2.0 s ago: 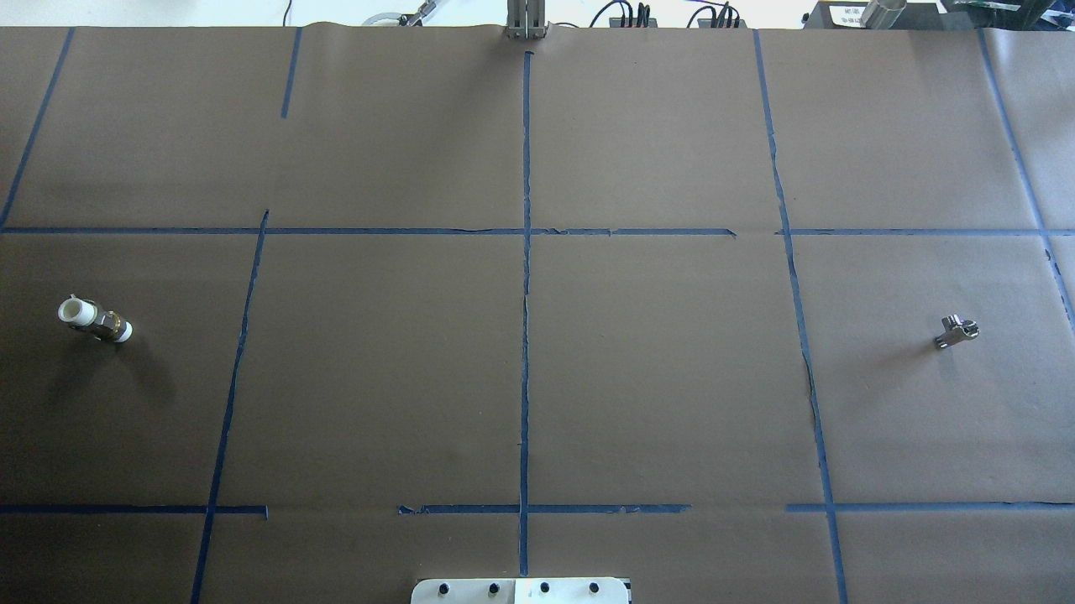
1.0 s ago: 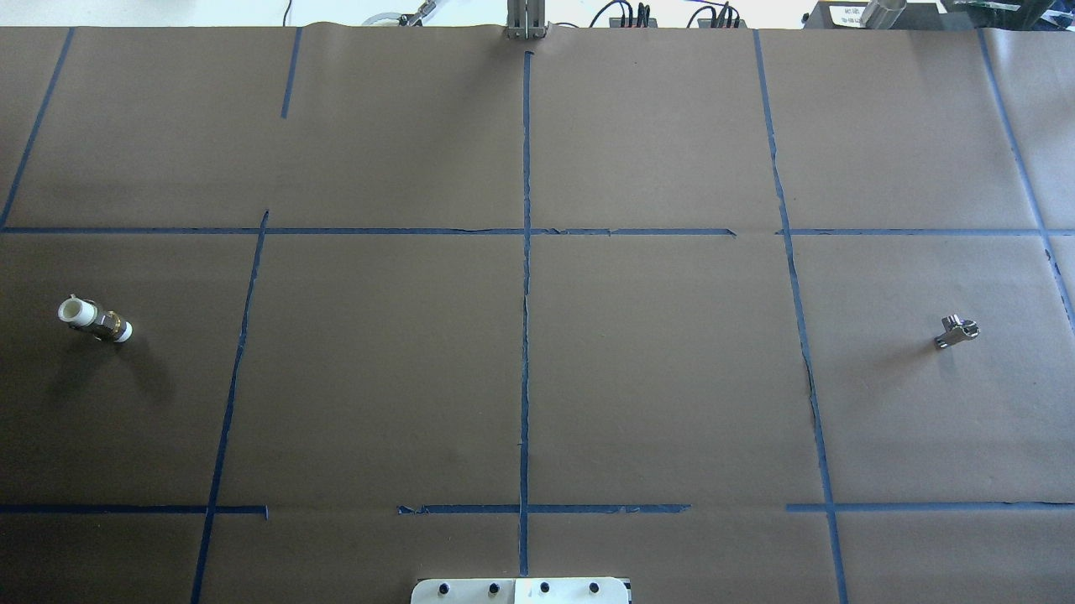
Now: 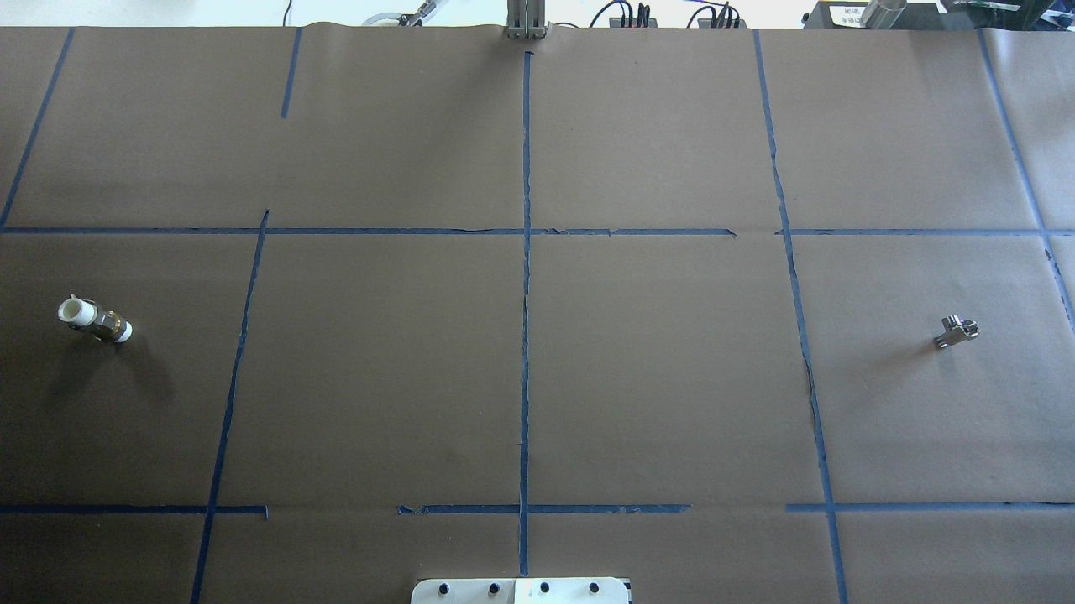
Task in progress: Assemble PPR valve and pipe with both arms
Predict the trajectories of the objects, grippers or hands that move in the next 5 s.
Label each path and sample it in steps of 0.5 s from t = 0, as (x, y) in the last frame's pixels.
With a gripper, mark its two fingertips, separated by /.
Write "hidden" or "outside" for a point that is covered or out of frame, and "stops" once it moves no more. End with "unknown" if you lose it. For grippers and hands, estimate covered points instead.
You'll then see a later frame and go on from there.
white and brass PPR valve: (96, 320) (96, 320) (96, 320) (96, 320) (96, 320) (96, 320) (97, 320) (156, 287) (274, 276) (400, 297) (498, 309)
robot's left gripper: outside outside outside/(36, 294) (24, 304)/(88, 306) (40, 318)/(103, 319) (48, 319)/(104, 320) (68, 319)/(96, 319) (116, 283)/(140, 283) (240, 265)/(264, 263) (396, 299)/(421, 298) (484, 307)/(510, 307)

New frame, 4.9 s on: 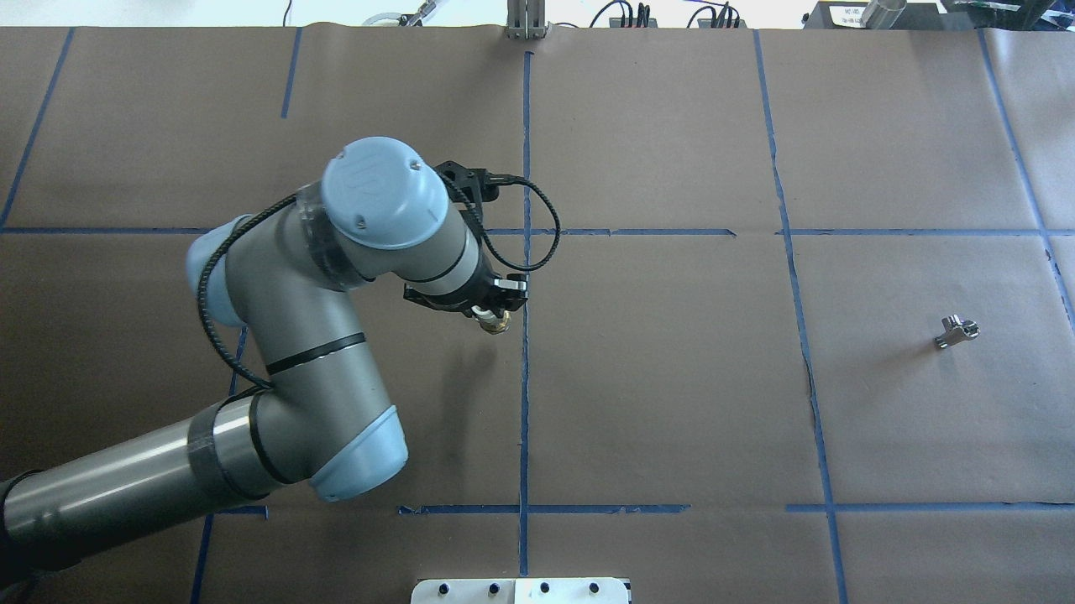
white and brass PPR valve: (487, 312) (514, 311) (521, 318) stops
robot's left gripper: (470, 309)/(496, 309) (510, 298)/(536, 298) (512, 312)/(538, 313) (512, 323)/(540, 324) (499, 321)/(560, 323) (485, 306)/(557, 306) (441, 281)/(516, 275) (398, 266)/(473, 254) (392, 266)/(466, 253) stops
robot's right gripper: outside outside outside outside outside (1033, 286)/outside (955, 299)/(1010, 298) (930, 318)/(989, 316) (927, 328)/(983, 325) (939, 337)/(979, 335) (949, 336)/(968, 335)

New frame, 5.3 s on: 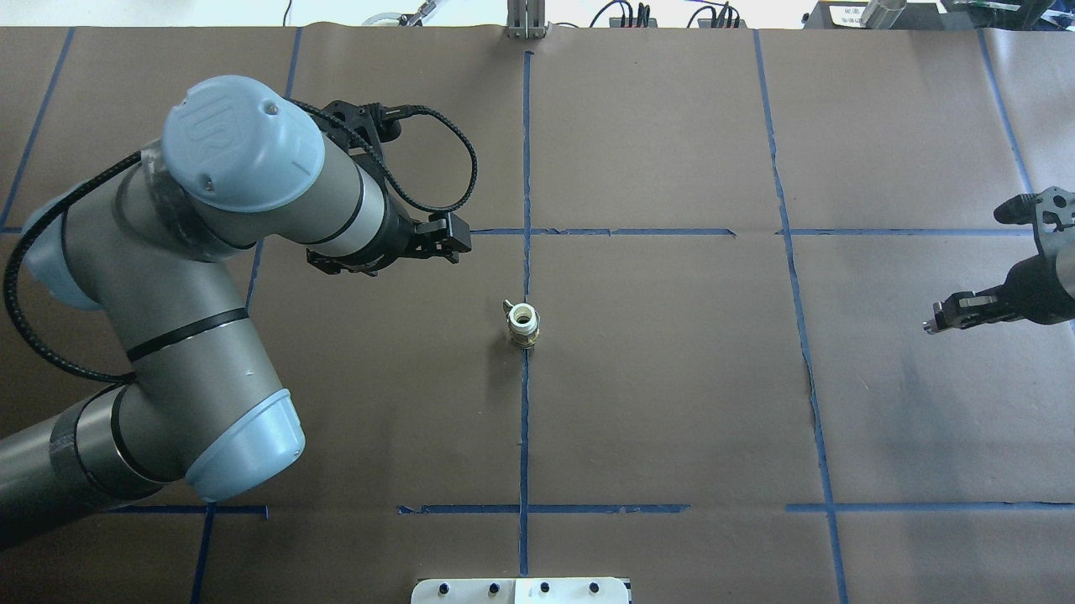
small chrome pipe fitting: (946, 317) (785, 289) (635, 266) (536, 264) (511, 286) (518, 300) (521, 304) stops
robot's left gripper: (377, 266)/(451, 255) (320, 270)/(393, 265) (277, 281)/(350, 281) (253, 293)/(326, 296) (254, 297)/(326, 301) (257, 298)/(330, 301) (259, 297)/(331, 300) (259, 297)/(332, 300) (260, 297)/(332, 299) (259, 296)/(332, 298) (234, 286)/(306, 291)
robot's right gripper: (934, 322)/(952, 322) (797, 269)/(816, 273) (617, 267)/(637, 274) (519, 262)/(540, 272) (497, 284)/(517, 293) (504, 295)/(524, 305) (509, 300)/(529, 309) (510, 306)/(531, 315) (502, 308)/(537, 324) (506, 283)/(574, 314) (642, 258)/(715, 284)

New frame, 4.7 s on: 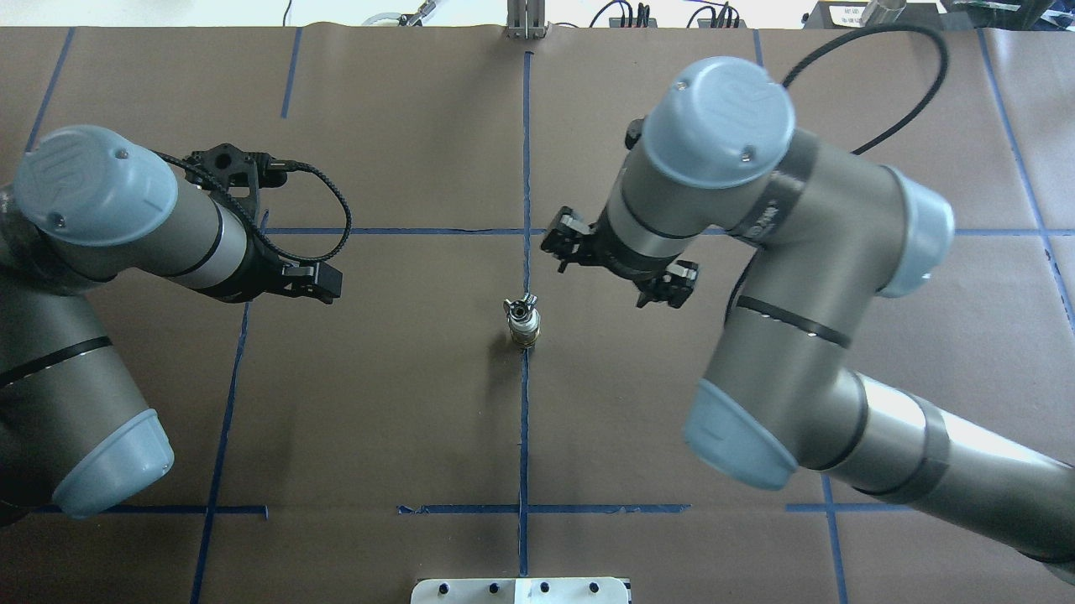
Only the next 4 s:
robot's left gripper: (255, 293)/(327, 295) (191, 272)/(262, 280) (67, 237)/(136, 254) outside outside outside outside outside outside
robot's right gripper: (564, 269)/(634, 300) (710, 248)/(785, 268) (855, 227)/(930, 234) (1021, 214)/outside outside outside outside outside outside

